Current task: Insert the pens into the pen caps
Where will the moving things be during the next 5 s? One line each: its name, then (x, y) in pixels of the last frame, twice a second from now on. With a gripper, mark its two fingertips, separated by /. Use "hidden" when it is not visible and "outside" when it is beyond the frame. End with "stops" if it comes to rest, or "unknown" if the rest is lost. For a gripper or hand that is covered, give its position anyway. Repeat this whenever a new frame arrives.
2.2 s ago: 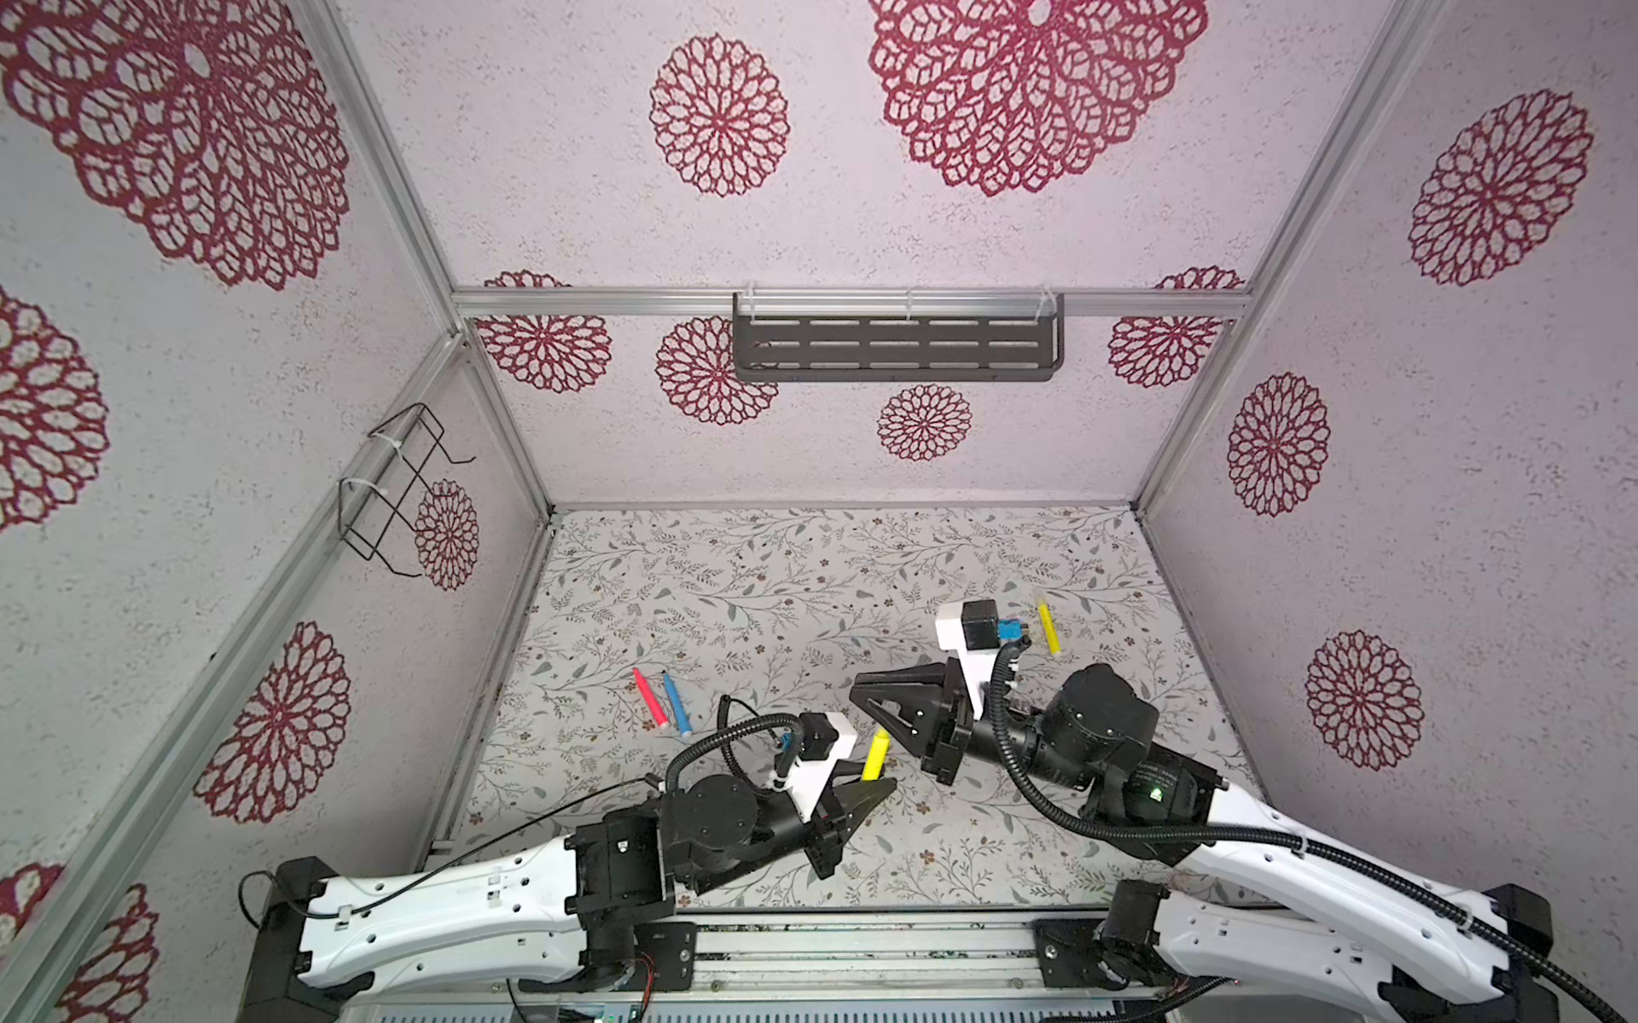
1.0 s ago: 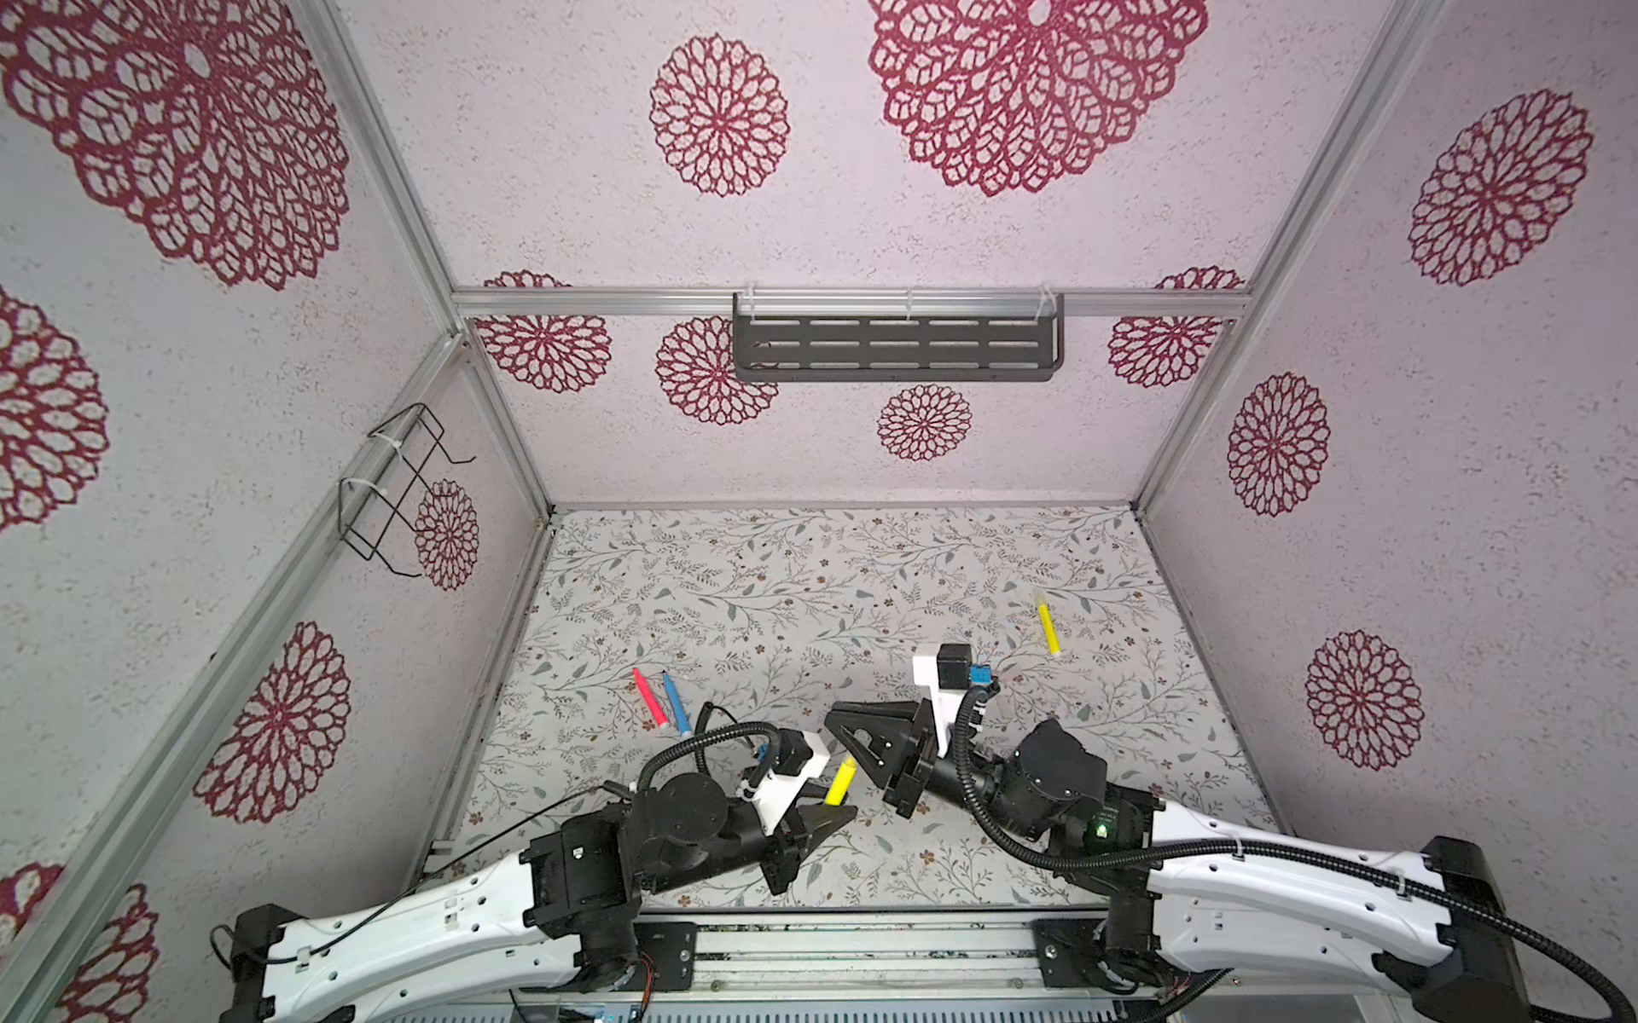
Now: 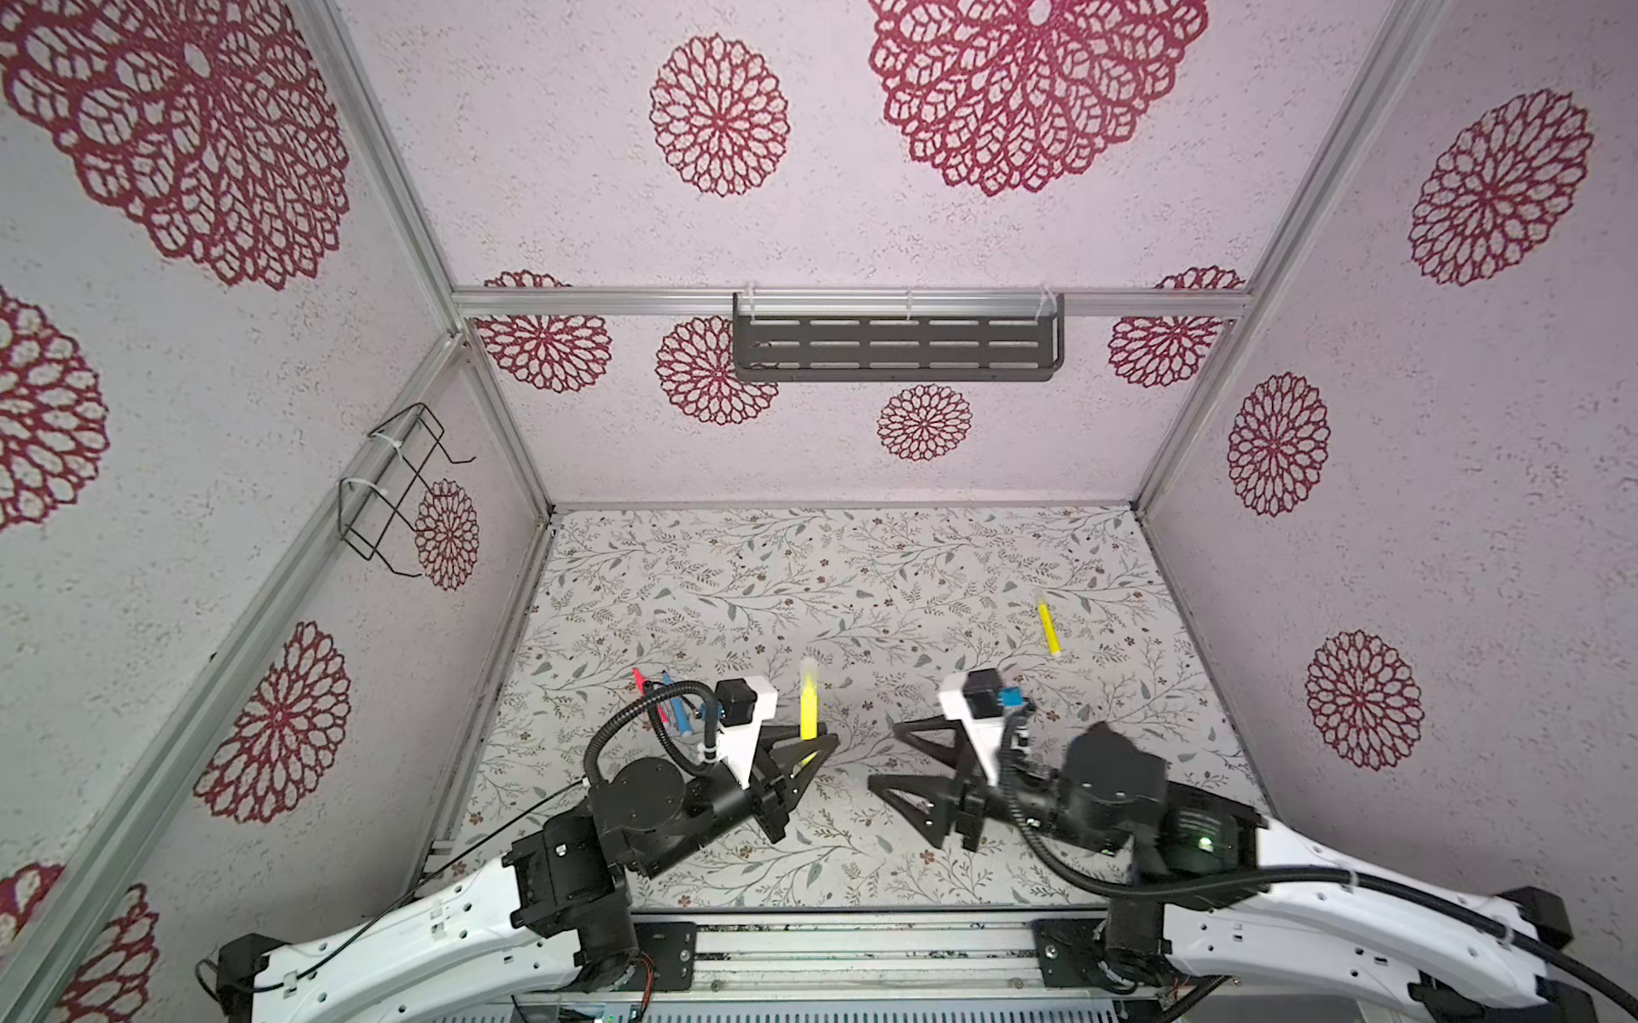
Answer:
yellow highlighter pen: (809, 719) (822, 723) (834, 724) (836, 719) (837, 716) (866, 699) (947, 658) (987, 627) (1005, 627) (1019, 634) (1029, 634)
clear pen cap: (809, 670) (823, 675) (837, 675) (838, 672) (839, 670) (870, 651) hidden hidden hidden hidden hidden
left gripper: (829, 734)/(839, 742) (839, 737)/(849, 745) (850, 739)/(860, 747) (847, 738)/(858, 750) (843, 734)/(857, 753) (829, 720)/(854, 743) (802, 714)/(834, 735) (790, 720)/(823, 740) (782, 725)/(814, 744) (774, 729)/(805, 748) (768, 729)/(801, 747)
right gripper: (893, 729)/(868, 783) (884, 726)/(858, 776) (878, 698)/(852, 739) (847, 708)/(831, 731) (828, 715)/(819, 726) (854, 689)/(846, 699) (936, 633)/(937, 646) (977, 609)/(990, 616) (994, 612)/(1012, 617) (1007, 620)/(1029, 623) (1014, 621)/(1039, 624)

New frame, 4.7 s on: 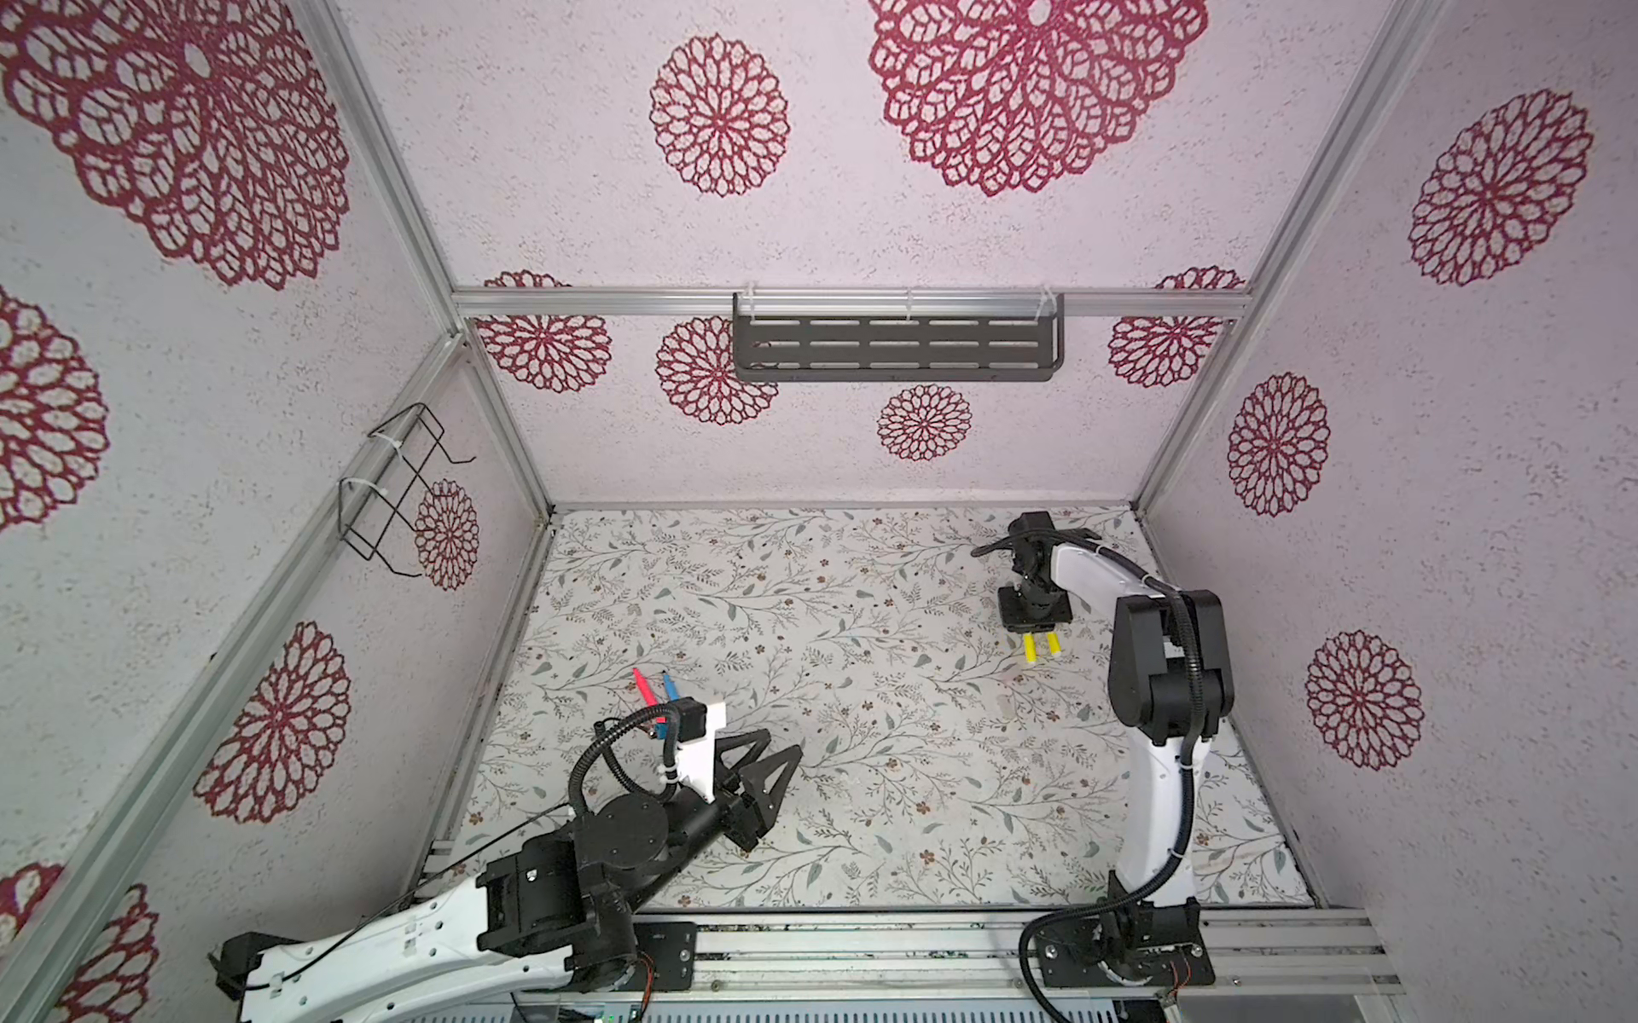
left gripper: (770, 731)/(801, 749) (768, 731)/(802, 748) (770, 730)/(795, 739) (752, 708)/(765, 731) (725, 685)/(738, 719) (687, 684)/(703, 709) (664, 697)/(686, 710) (654, 710)/(680, 710) (637, 727)/(679, 703) stops
right gripper: (1014, 624)/(1037, 627) (1012, 621)/(1045, 623) (1001, 601)/(1039, 601) (973, 603)/(991, 615) (973, 669)/(984, 698) (987, 700)/(1002, 737) (997, 708)/(1011, 747) (1003, 714)/(1016, 752) stops

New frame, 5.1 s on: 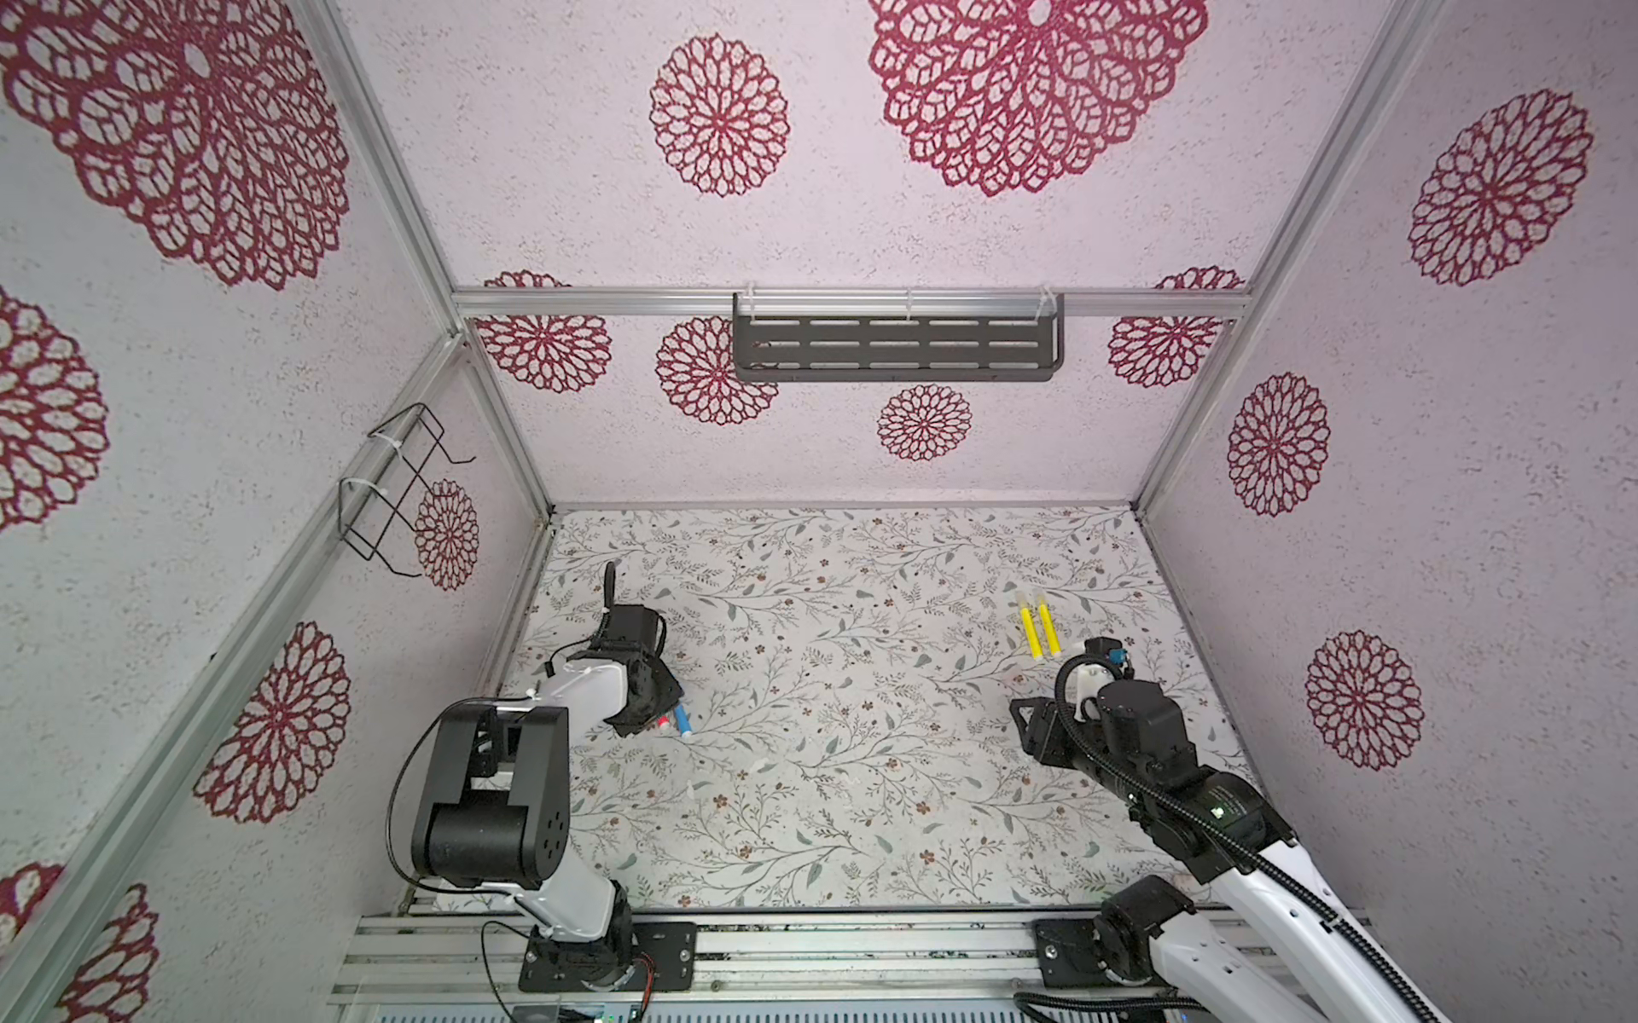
pink highlighter pen: (655, 701) (654, 701) (653, 701) (656, 689) (723, 683) (804, 689) (843, 699) (869, 703) (877, 703) stops
left gripper: (630, 731)/(681, 698) (631, 730)/(681, 697) (631, 731)/(681, 697) (643, 712)/(679, 686) (722, 698)/(738, 694) (808, 701)/(813, 714) (845, 712)/(850, 724) (869, 719)/(875, 729) (880, 718)/(888, 731) (897, 717)/(908, 740) (893, 719)/(904, 742)
right gripper: (1011, 703)/(1026, 747) (1016, 702)/(1031, 747) (1020, 701)/(1034, 747) (1014, 701)/(1029, 745) (964, 692)/(971, 719) (907, 685)/(907, 696) (877, 688)/(877, 698) (855, 688)/(855, 699) (856, 690)/(859, 701) stops

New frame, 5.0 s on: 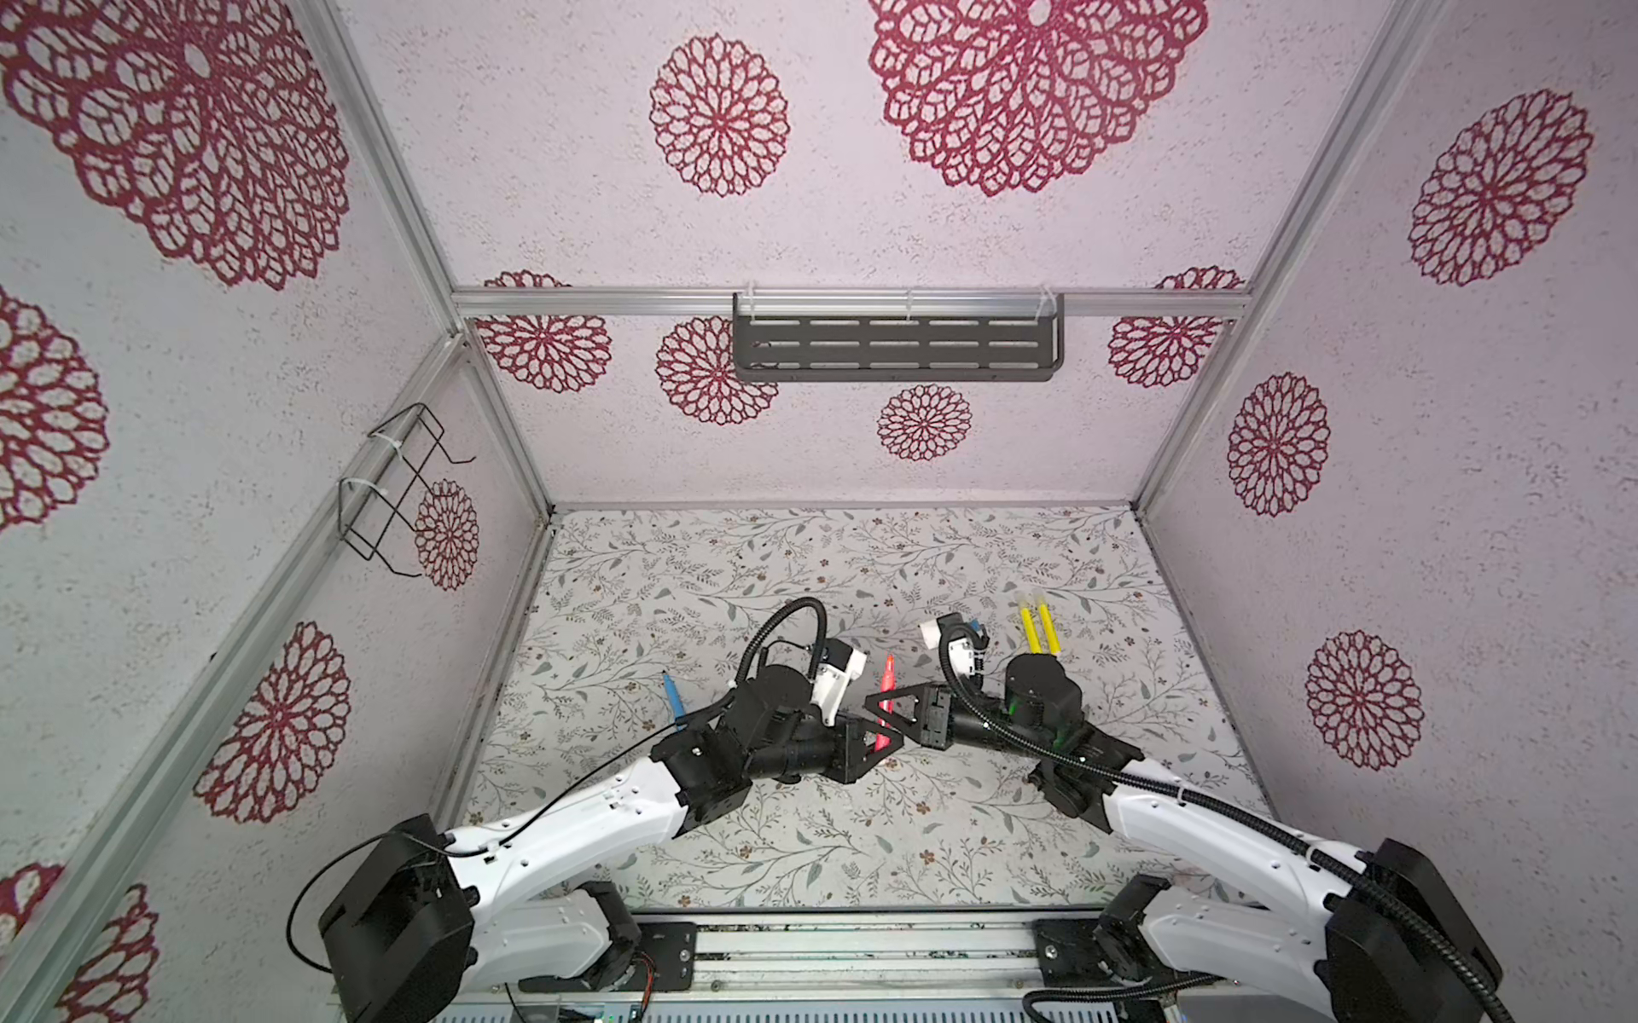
pink highlighter pen: (886, 703) (865, 702) (834, 701) (822, 716) (815, 732) (808, 734) (805, 734) (801, 735) (795, 737) (795, 738) (820, 744)
left gripper: (893, 719)/(904, 742) (873, 726)/(882, 742) (847, 729)/(855, 739) (834, 743)/(841, 753) (825, 760)/(833, 770) (819, 760)/(827, 770) (818, 760)/(826, 770) (814, 761)/(822, 771) (810, 762)/(818, 772) (810, 763)/(818, 774) (834, 770)/(842, 780)
right gripper: (865, 696)/(868, 708) (899, 677)/(905, 704) (960, 642)/(973, 693) (981, 630)/(1002, 663) (993, 628)/(1038, 661) (994, 643)/(1042, 679) (987, 647)/(1033, 679) (988, 654)/(1022, 676) (998, 660)/(1018, 672) (985, 650)/(999, 660) (926, 606)/(934, 616)

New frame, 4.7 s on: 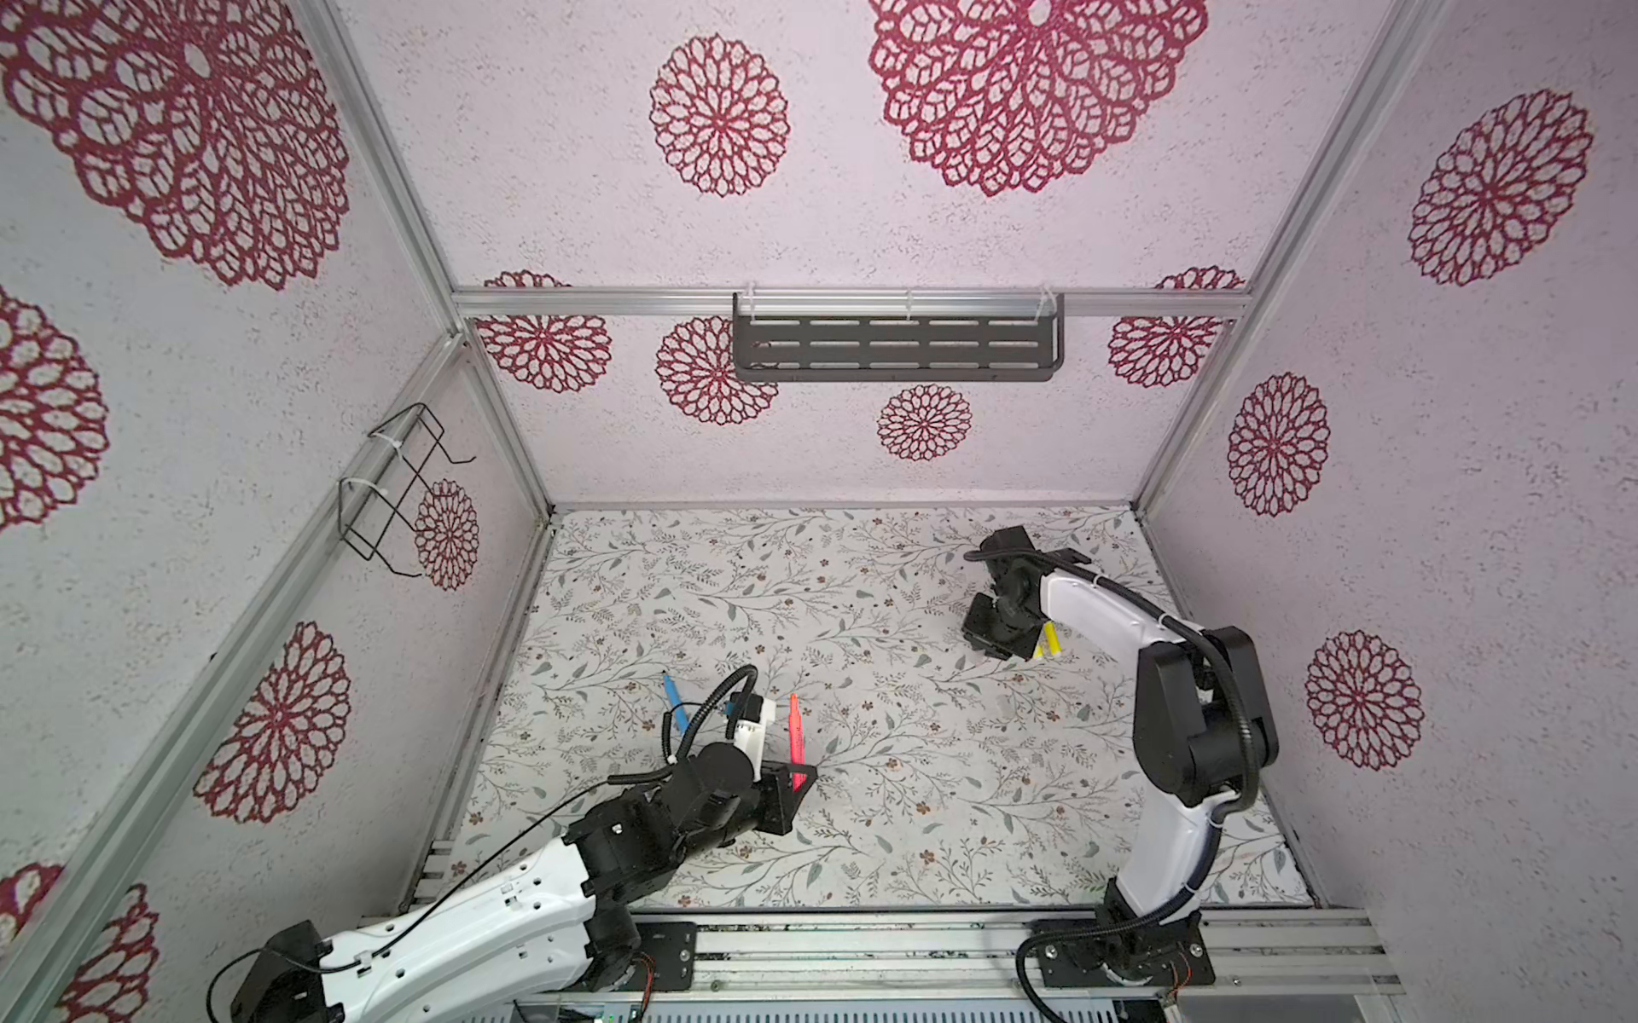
pink highlighter pen: (796, 739) (836, 746) (862, 746) (862, 739) (857, 733) (855, 729) (855, 729) (855, 730) (856, 736) (863, 746) (870, 756)
clear pen cap: hidden hidden hidden hidden hidden (854, 654) (852, 665) (853, 677) (856, 688) (863, 698) (870, 709)
left gripper: (811, 765)/(819, 775) (850, 774)/(857, 784) (875, 774)/(882, 786) (876, 767)/(884, 780) (874, 761)/(882, 774) (873, 757)/(880, 770) (873, 757)/(880, 770) (873, 758)/(880, 770) (874, 762)/(882, 775) (879, 771)/(888, 785) (884, 781)/(893, 796)
right gripper: (970, 639)/(983, 650) (897, 585)/(902, 593) (856, 578)/(859, 588) (852, 601)/(853, 612) (852, 623)/(851, 636) (849, 641)/(847, 654) (847, 652)/(844, 662) (846, 664)/(843, 675) (851, 675)/(848, 688) (859, 684)/(854, 698) (867, 694)/(860, 709)

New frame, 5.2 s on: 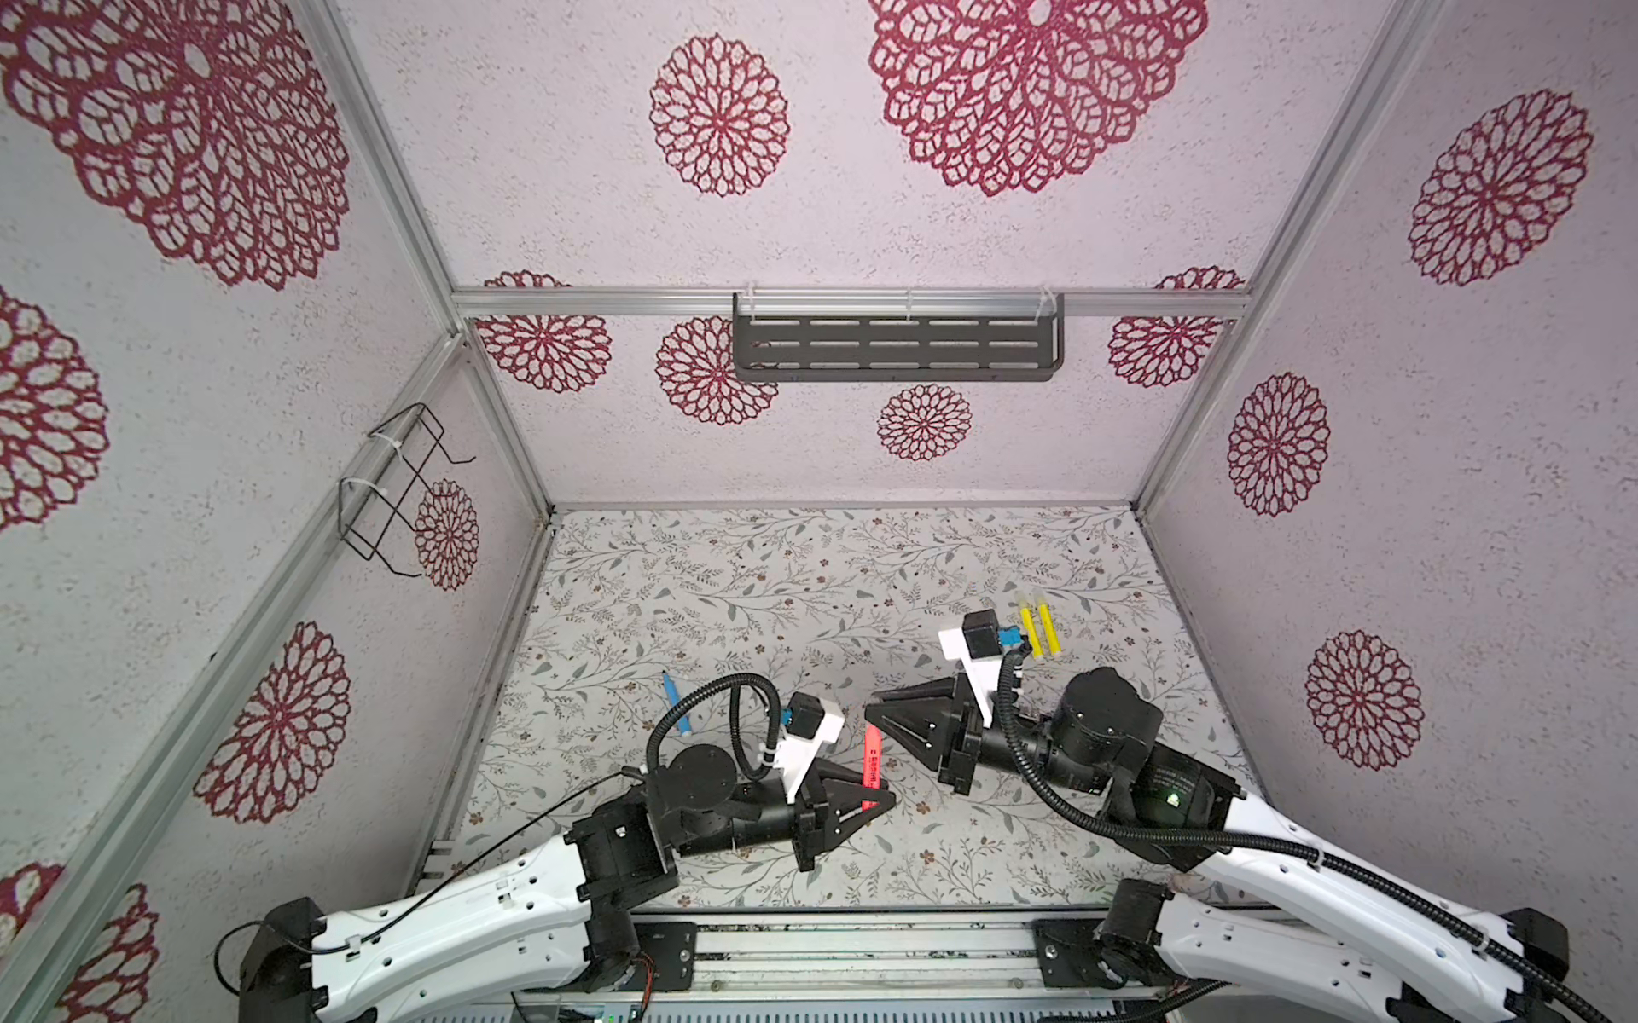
clear pen cap: (873, 714) (874, 696) (875, 679) (876, 679) (877, 684) (878, 685) (879, 689) (884, 704) (877, 708) (871, 715) (865, 719)
right gripper: (870, 698)/(863, 714) (890, 677)/(875, 709) (910, 656)/(888, 704) (894, 649)/(871, 692) (870, 646)/(847, 678) (851, 651)/(837, 675) (848, 660)/(840, 675) (852, 671)/(843, 686) (848, 677)/(838, 690) (843, 683)/(833, 696) (837, 685)/(827, 698)

